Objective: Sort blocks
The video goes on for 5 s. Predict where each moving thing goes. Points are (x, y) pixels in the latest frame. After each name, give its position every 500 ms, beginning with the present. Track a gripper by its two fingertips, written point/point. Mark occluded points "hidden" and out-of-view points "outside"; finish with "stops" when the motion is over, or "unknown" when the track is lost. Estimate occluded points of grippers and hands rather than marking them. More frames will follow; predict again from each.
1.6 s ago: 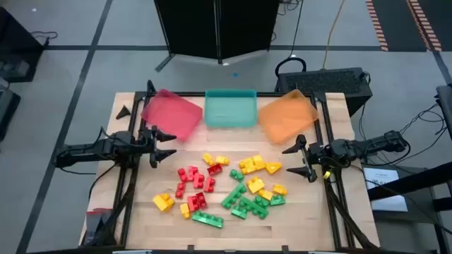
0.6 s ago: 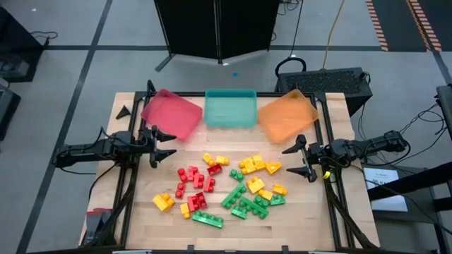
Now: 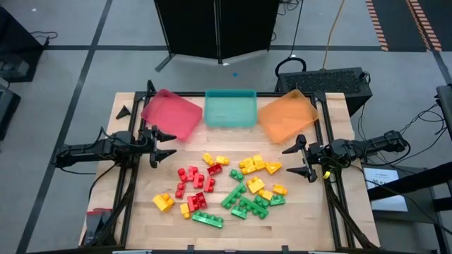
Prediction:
robot's left gripper: (177, 139)/(177, 151) (177, 139)/(177, 151) (177, 137)/(177, 150) (176, 135)/(176, 148) (170, 122)/(170, 133) (162, 107)/(159, 119) (170, 144)/(172, 159) (158, 164)/(170, 175) (156, 176)/(167, 188) (176, 169)/(186, 181) (182, 156)/(191, 169)
robot's right gripper: (287, 169)/(282, 153) (287, 169)/(282, 153) (288, 167)/(283, 153) (288, 167)/(283, 154) (288, 155)/(284, 145) (315, 130)/(305, 121) (314, 130)/(306, 119) (314, 130)/(306, 119) (313, 130)/(305, 120) (304, 131)/(300, 122) (291, 137)/(290, 127)

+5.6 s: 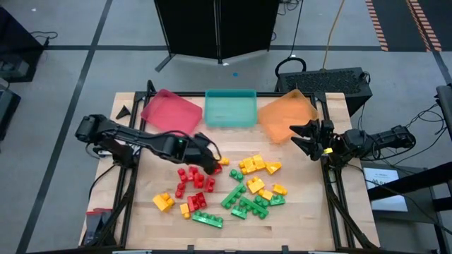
robot's left gripper: (204, 148)/(215, 158) (212, 159)/(218, 173) (212, 160)/(217, 174) (212, 165)/(217, 179) (213, 170)/(215, 175) (217, 166)/(219, 172) (199, 123)/(204, 127) (167, 101)/(173, 103) (170, 108)/(175, 109) (168, 117)/(174, 118) (167, 117)/(177, 119)

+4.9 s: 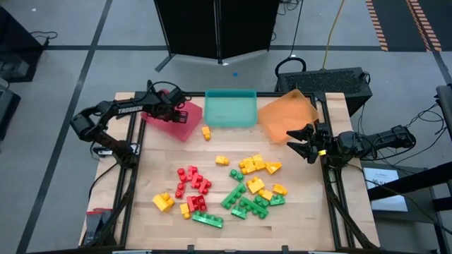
large yellow block: (163, 202) (163, 202) (163, 202) (163, 202) (163, 202) (163, 202) (163, 202) hidden hidden hidden (230, 141)
robot's left gripper: (168, 117)/(176, 118) (175, 113)/(185, 118) (184, 129)/(190, 140) (171, 188)/(169, 204) (164, 202)/(158, 217) (165, 199)/(159, 214) (166, 198)/(160, 212) (167, 196)/(162, 207) (176, 195)/(172, 207) (205, 162)/(206, 174) (240, 126)/(244, 139)
robot's right gripper: (287, 143)/(286, 133) (287, 143)/(286, 133) (287, 143)/(286, 133) (287, 143)/(286, 133) (287, 143)/(286, 133) (287, 143)/(286, 133) (287, 142)/(286, 133) (287, 142)/(286, 134) (287, 142)/(286, 134) (288, 141)/(287, 131) (293, 126)/(296, 111)

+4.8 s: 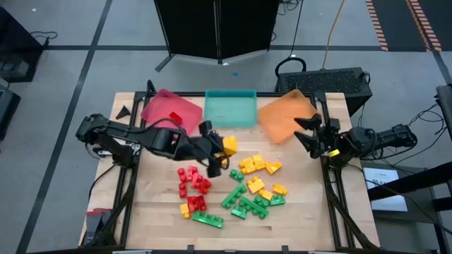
large yellow block: (227, 146) (234, 134) (242, 121) (243, 119) (243, 118) (244, 119) (244, 120) (254, 113) (270, 102) (285, 91) (291, 95)
robot's left gripper: (229, 140)/(232, 153) (246, 112)/(251, 126) (249, 112)/(253, 127) (249, 111)/(253, 127) (249, 112)/(253, 128) (250, 114)/(253, 131) (250, 114)/(253, 130) (249, 112)/(253, 133) (240, 116)/(245, 139) (232, 115)/(237, 136) (214, 103)/(223, 122)
robot's right gripper: (294, 131)/(295, 118) (277, 126)/(283, 107) (257, 128)/(263, 105) (252, 125)/(259, 103) (249, 120)/(256, 97) (240, 123)/(245, 99) (241, 121)/(244, 104) (240, 122)/(244, 105) (240, 121)/(244, 105) (271, 94)/(278, 79) (282, 99)/(291, 91)

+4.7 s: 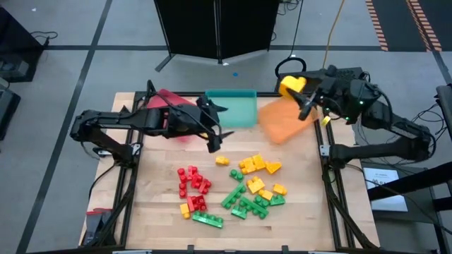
large yellow block: (292, 87) (291, 100) (291, 114) (291, 125) stops
small green block: (237, 175) (237, 175) (237, 175) (237, 175) (237, 175) (237, 175) (237, 175) (238, 174) (240, 173) (245, 171) (249, 171)
robot's left gripper: (228, 108)/(234, 130) (207, 105)/(217, 122) (207, 113)/(217, 127) (217, 124)/(223, 140) (233, 151)/(232, 170) (238, 164)/(236, 181) (238, 170)/(235, 185) (237, 168)/(236, 177) (237, 171)/(237, 176) (244, 168)/(243, 174) (246, 167)/(246, 173)
robot's right gripper: (287, 88)/(296, 76) (280, 104)/(288, 98) (282, 113)/(292, 108) (275, 108)/(285, 102) (271, 101)/(279, 92) (270, 106)/(279, 97) stops

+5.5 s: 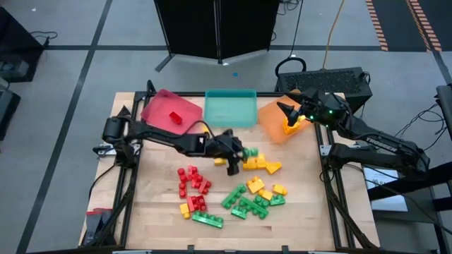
small green block: (250, 152) (232, 102) (224, 103) hidden hidden (225, 119) stops
long green block: (234, 195) (234, 195) (234, 195) (234, 195) (234, 195) (234, 195) (233, 195) (232, 193) (228, 188) stops
robot's left gripper: (247, 149)/(248, 155) (227, 100)/(231, 105) (218, 101)/(222, 104) (216, 107)/(222, 111) (229, 113)/(233, 118) (228, 158)/(231, 166) (236, 187)/(240, 194) (233, 190)/(238, 197) (231, 183)/(235, 190) (231, 184)/(236, 197) (228, 177)/(234, 190)

